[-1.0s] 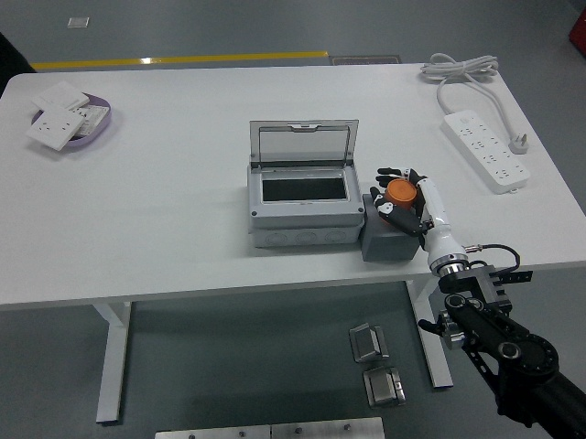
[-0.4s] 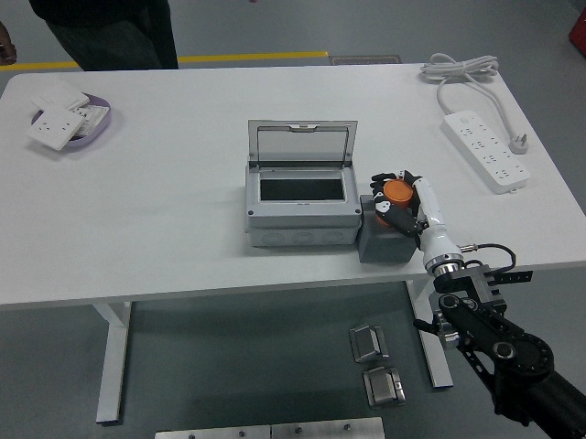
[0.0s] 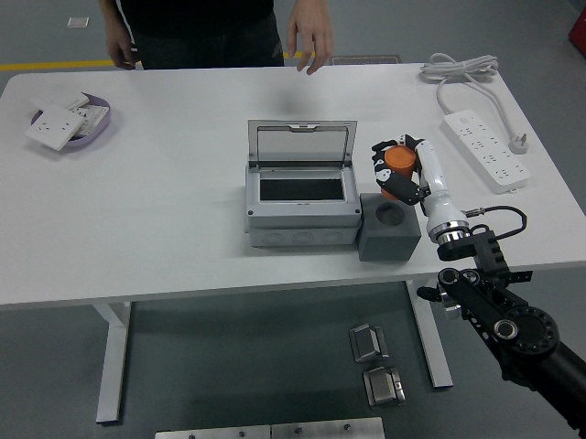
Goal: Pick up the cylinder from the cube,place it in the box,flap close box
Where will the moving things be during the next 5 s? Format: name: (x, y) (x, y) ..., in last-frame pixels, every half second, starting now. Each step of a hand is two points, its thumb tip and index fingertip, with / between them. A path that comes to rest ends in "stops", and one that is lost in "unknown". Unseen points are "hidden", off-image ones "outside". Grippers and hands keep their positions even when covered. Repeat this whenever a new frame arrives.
orange cylinder: (397, 171) (316, 166) (296, 178) (290, 182) hidden hidden hidden hidden hidden hidden hidden
grey box with transparent flap: (303, 185) (303, 185) (299, 187) (299, 187) (299, 187) (299, 187) (299, 187) (299, 189) (299, 199) stops
white and black robot hand: (377, 166)/(373, 158) (292, 176)/(284, 161) (282, 193)/(274, 177) (277, 195)/(267, 174) (263, 203)/(258, 173) (265, 133)/(267, 107) (281, 112)/(287, 91) (299, 146)/(302, 126) (289, 169)/(288, 145) (291, 183)/(289, 158) (316, 165)/(316, 144)
human hand on the right: (291, 57)/(299, 70) (287, 137)/(294, 150) (281, 146)/(286, 157) (280, 146)/(284, 158) (280, 146)/(284, 158) (280, 146)/(282, 161) (281, 146)/(283, 161) (280, 146)/(282, 161) (279, 146)/(283, 157) (277, 148)/(288, 147) (269, 128)/(277, 136)
human hand on the left: (130, 61)/(132, 69) (207, 6)/(204, 12) outside outside outside outside outside outside outside outside outside

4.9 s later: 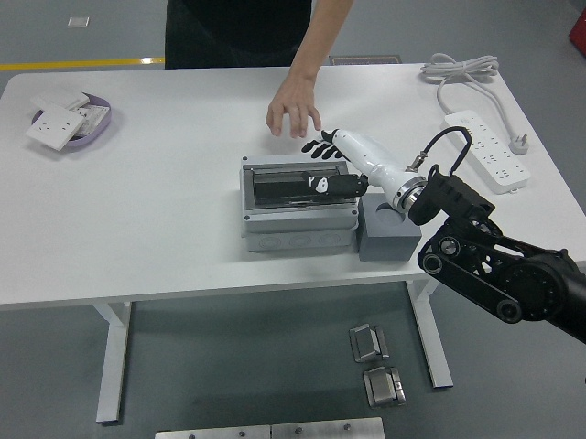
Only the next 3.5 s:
white and black robot hand: (304, 175)/(302, 151) (366, 128)/(371, 114) (472, 94)/(472, 88) (475, 93)/(479, 86) (478, 97)/(484, 91) (484, 106)/(491, 100) (488, 108)/(495, 103) (494, 110)/(501, 105)

